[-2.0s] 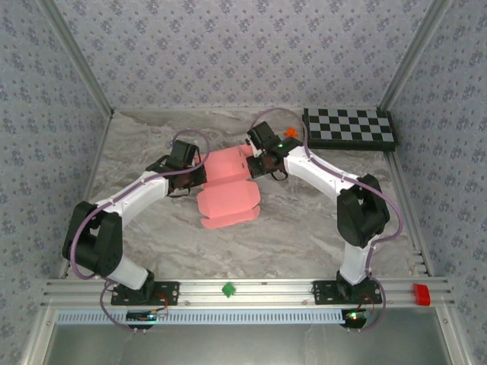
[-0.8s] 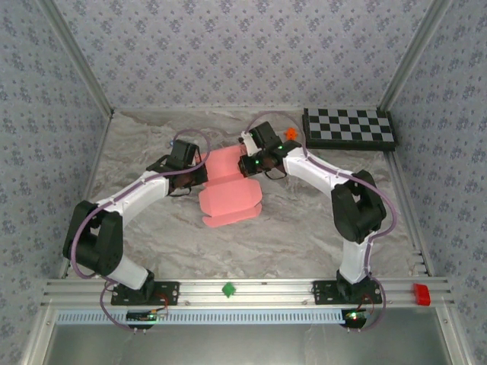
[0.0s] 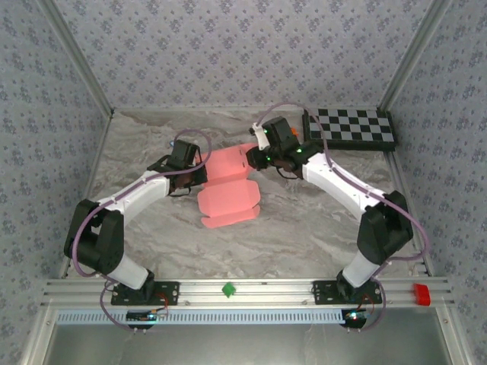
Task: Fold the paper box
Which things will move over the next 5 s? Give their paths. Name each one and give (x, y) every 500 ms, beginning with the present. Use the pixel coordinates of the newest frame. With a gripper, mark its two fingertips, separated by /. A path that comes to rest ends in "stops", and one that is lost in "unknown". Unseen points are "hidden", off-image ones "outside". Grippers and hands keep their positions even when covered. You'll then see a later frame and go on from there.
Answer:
robot's right gripper: (251, 157)/(256, 155) (277, 153)/(284, 152) (269, 157)/(275, 155) (259, 162)/(264, 160) (257, 163)/(262, 161) (255, 163)/(260, 160) (251, 165)/(259, 161) (244, 166)/(253, 162) (244, 166)/(253, 161) (247, 165)/(254, 161) (249, 161)/(254, 158)

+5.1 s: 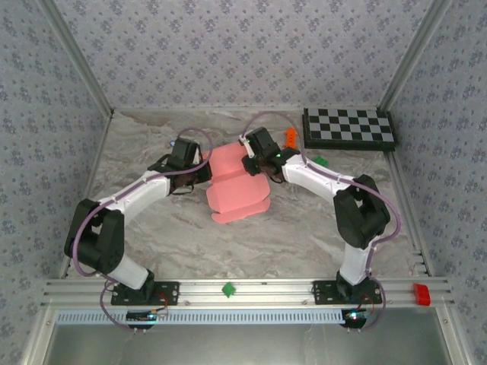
pink paper box: (234, 182) (235, 182) (236, 182) (238, 182) (239, 182) (238, 182) (236, 184) (235, 184) (238, 179) (242, 171) (242, 169)
robot's right gripper: (249, 162)/(255, 159) (252, 161)/(257, 158) (254, 160)/(259, 158) (255, 160)/(258, 159) (256, 160)/(258, 159) (254, 162)/(257, 160) (251, 165)/(257, 162) (245, 165)/(256, 160) (252, 157)/(267, 152) (277, 158)/(294, 158) (276, 177)/(289, 179)

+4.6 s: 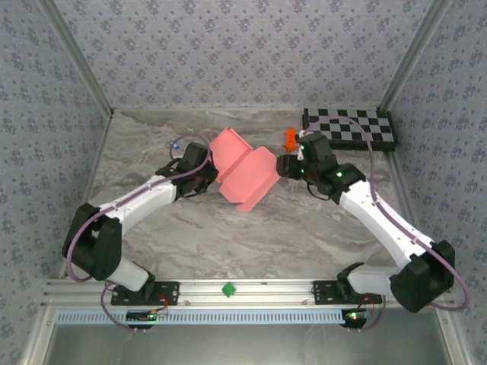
pink paper box: (243, 169) (241, 169) (240, 169) (240, 172) (250, 176) (258, 175) (255, 178) (246, 186) (241, 185) stops
robot's left gripper: (211, 174)/(212, 173) (209, 179)/(209, 179) (211, 184)/(211, 184) (212, 188)/(212, 188) (216, 197)/(221, 186) (205, 198)/(218, 180) (181, 182)/(198, 170) (186, 168)/(193, 165) (201, 171)/(204, 170) (204, 184)/(207, 183) (211, 191)/(214, 190)
robot's right gripper: (281, 163)/(297, 163) (274, 179)/(285, 182) (267, 180)/(276, 183) (265, 183)/(266, 183) (272, 183)/(272, 183) (280, 180)/(281, 180) (283, 172)/(284, 172) (271, 177)/(271, 177) (265, 170)/(265, 170) (260, 165)/(260, 165) (255, 161)/(255, 160)

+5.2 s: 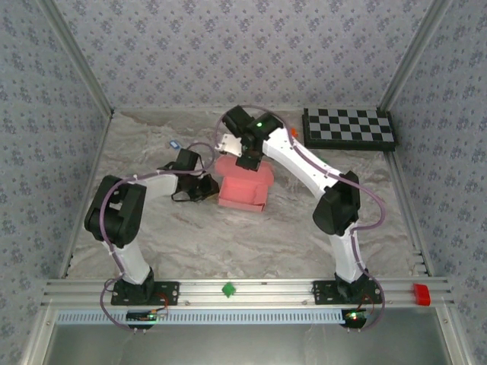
robot's left gripper: (216, 193)/(218, 192) (214, 192)/(218, 190) (195, 182)/(208, 178) (200, 164)/(210, 166) (211, 162)/(216, 163) (215, 165)/(215, 166) (214, 172)/(214, 172) (209, 177)/(209, 177) stops
robot's right gripper: (249, 161)/(250, 159) (244, 154)/(247, 143) (278, 148)/(290, 140) (292, 183)/(305, 181) (285, 186)/(297, 186) (275, 191)/(285, 191) (269, 187)/(279, 187) (262, 186)/(273, 186) (256, 190)/(267, 188) (258, 192)/(267, 191) (261, 195)/(269, 193)

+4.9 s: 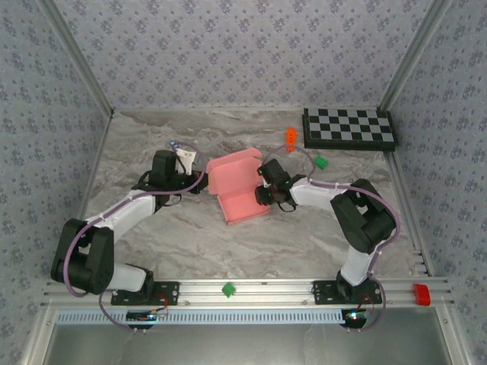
robot's right gripper: (261, 196)/(269, 194) (263, 194)/(269, 193) (267, 194)/(270, 194) (267, 196)/(270, 195) (267, 196)/(272, 194) (264, 195)/(272, 193) (270, 200)/(276, 198) (271, 201)/(275, 199) stops

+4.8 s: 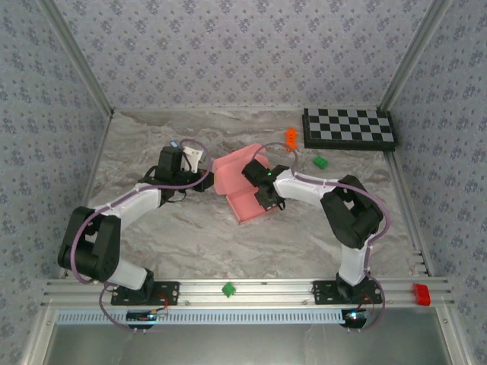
robot's left gripper: (214, 177)/(214, 177) (216, 174)/(216, 174) (218, 172)/(218, 172) (219, 166)/(225, 168) (206, 154)/(217, 158) (164, 144)/(176, 141) (160, 145)/(169, 142) (160, 140)/(169, 137) (164, 141)/(173, 139) (167, 142)/(171, 141) (169, 143)/(171, 143)
robot's right gripper: (274, 200)/(276, 198) (271, 201)/(275, 198) (265, 198)/(275, 194) (270, 194)/(282, 192) (284, 189)/(296, 188) (293, 190)/(305, 191) (294, 192)/(306, 193) (293, 194)/(305, 195) stops

